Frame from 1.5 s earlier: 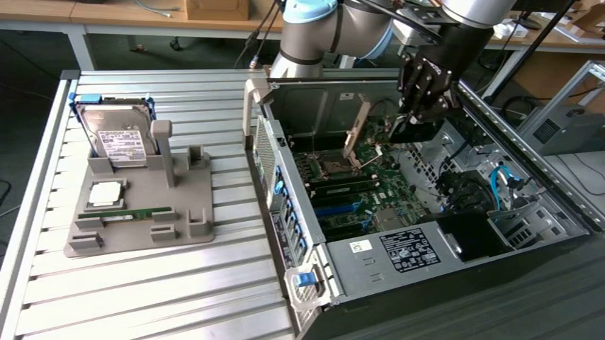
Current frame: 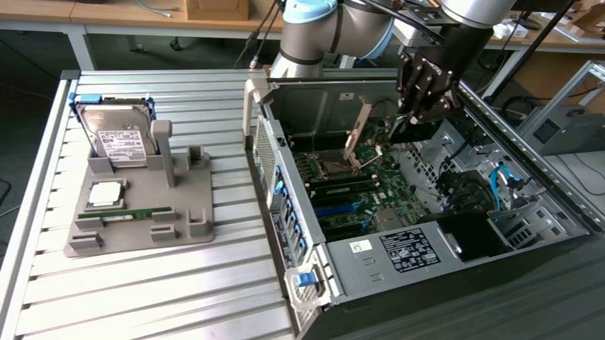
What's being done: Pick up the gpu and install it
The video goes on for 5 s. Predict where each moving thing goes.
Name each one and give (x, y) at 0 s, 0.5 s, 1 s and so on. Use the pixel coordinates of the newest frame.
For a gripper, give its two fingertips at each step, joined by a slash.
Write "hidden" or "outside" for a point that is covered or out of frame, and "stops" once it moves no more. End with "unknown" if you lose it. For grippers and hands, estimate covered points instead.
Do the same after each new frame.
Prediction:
black graphics card with metal bracket: (398, 124) (397, 124) (397, 124) (396, 124) (394, 125) (391, 126) (390, 126) (389, 127) stops
gripper: (399, 122)/(404, 129) (398, 123)/(403, 130) (397, 123)/(402, 130) (396, 124)/(401, 131) (395, 124)/(399, 132) (393, 125)/(398, 132) (391, 125)/(396, 133) (390, 126)/(395, 133) stops

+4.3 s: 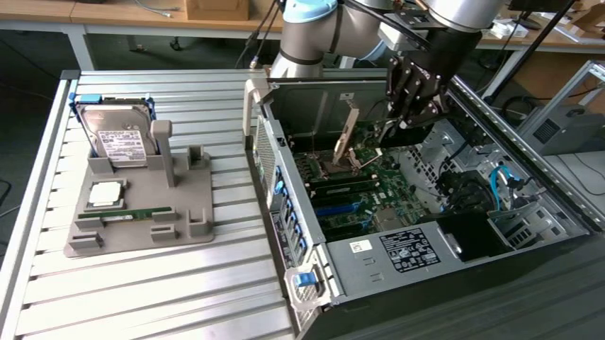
black graphics card with metal bracket: (387, 127) (385, 129) (384, 130) (384, 132) (383, 133) (382, 135) (382, 136) (382, 138) (381, 140) stops
gripper: (388, 126)/(393, 134) (387, 127)/(392, 134) (386, 129)/(391, 137) (386, 131)/(391, 139) (385, 133)/(390, 140) (385, 134)/(389, 142) (384, 136)/(388, 143) (385, 138)/(389, 146) (385, 140)/(389, 148) stops

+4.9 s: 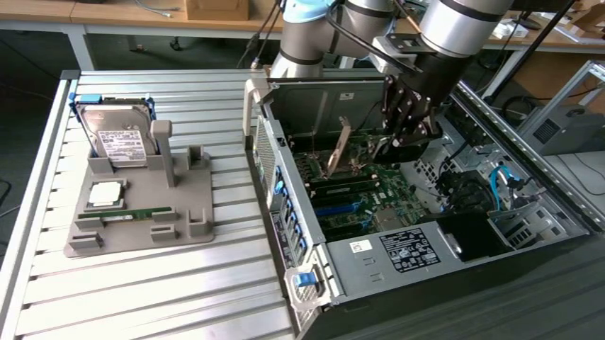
black graphics card with metal bracket: (380, 144) (379, 145) (378, 147) (378, 149) (378, 151) (377, 152) (377, 154) (377, 155) (376, 157) stops
gripper: (383, 143)/(387, 151) (382, 145)/(386, 153) (382, 147)/(386, 155) (381, 149)/(386, 157) (381, 150)/(385, 158) (381, 152)/(385, 160) (381, 154)/(385, 162) (381, 156)/(385, 164) (380, 157)/(384, 165) stops

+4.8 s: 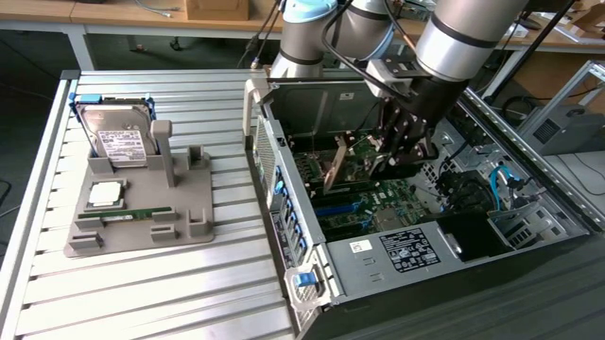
black graphics card with metal bracket: (375, 160) (375, 161) (374, 163) (373, 165) (372, 166) (370, 167) (368, 168) (365, 168) (363, 168) stops
gripper: (380, 161)/(384, 169) (379, 162)/(383, 170) (378, 164)/(382, 172) (377, 165)/(381, 173) (376, 166)/(380, 175) (374, 168)/(378, 176) (372, 169)/(376, 177) (370, 168)/(374, 176) (368, 168)/(372, 176) stops

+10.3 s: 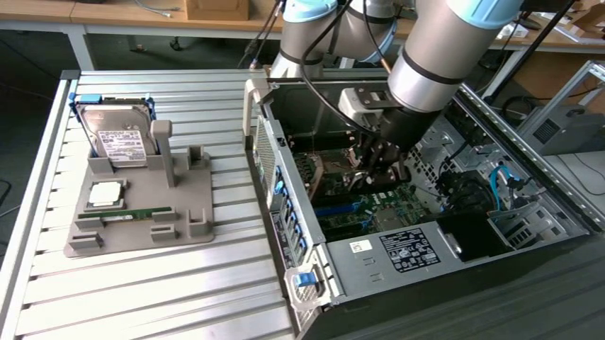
black graphics card with metal bracket: (353, 178) (351, 178) (350, 178) (348, 179) (346, 180) (345, 181) (344, 182) (343, 183) stops
gripper: (359, 176)/(362, 185) (357, 177)/(361, 185) (356, 177)/(359, 186) (354, 178)/(357, 186) (353, 179)/(356, 187) (352, 180)/(355, 188) (351, 181)/(354, 190) (350, 182)/(354, 191) stops

